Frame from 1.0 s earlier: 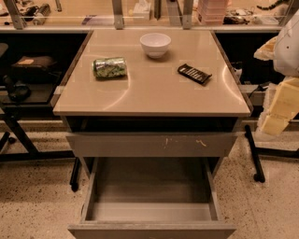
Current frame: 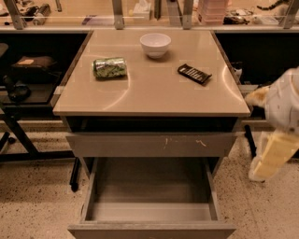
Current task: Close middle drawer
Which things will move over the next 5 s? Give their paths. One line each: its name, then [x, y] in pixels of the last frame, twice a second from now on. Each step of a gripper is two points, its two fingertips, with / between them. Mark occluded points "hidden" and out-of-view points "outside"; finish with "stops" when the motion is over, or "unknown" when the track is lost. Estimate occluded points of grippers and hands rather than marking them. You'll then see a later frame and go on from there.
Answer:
gray wooden drawer: [151, 197] [151, 197] [151, 197] [151, 197] [151, 197] [151, 197] [151, 195] [151, 193] [151, 191] stops
robot gripper: [246, 98]/[252, 178] [235, 154]/[238, 192] [230, 192]/[230, 201] [226, 206]/[227, 215] [216, 235]/[218, 237] [207, 237]/[210, 237] [202, 237]/[205, 237] [199, 237]/[201, 237] [195, 237]/[197, 237] [194, 237]/[196, 237] [193, 231]/[195, 237]

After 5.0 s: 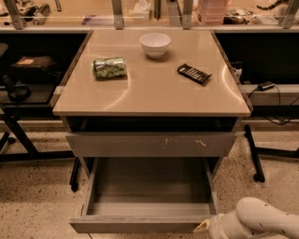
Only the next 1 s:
gray wooden drawer: [151, 190] [151, 179] [151, 167]
robot gripper: [193, 231]/[195, 237] [193, 211]/[194, 233] [190, 191]/[191, 214]

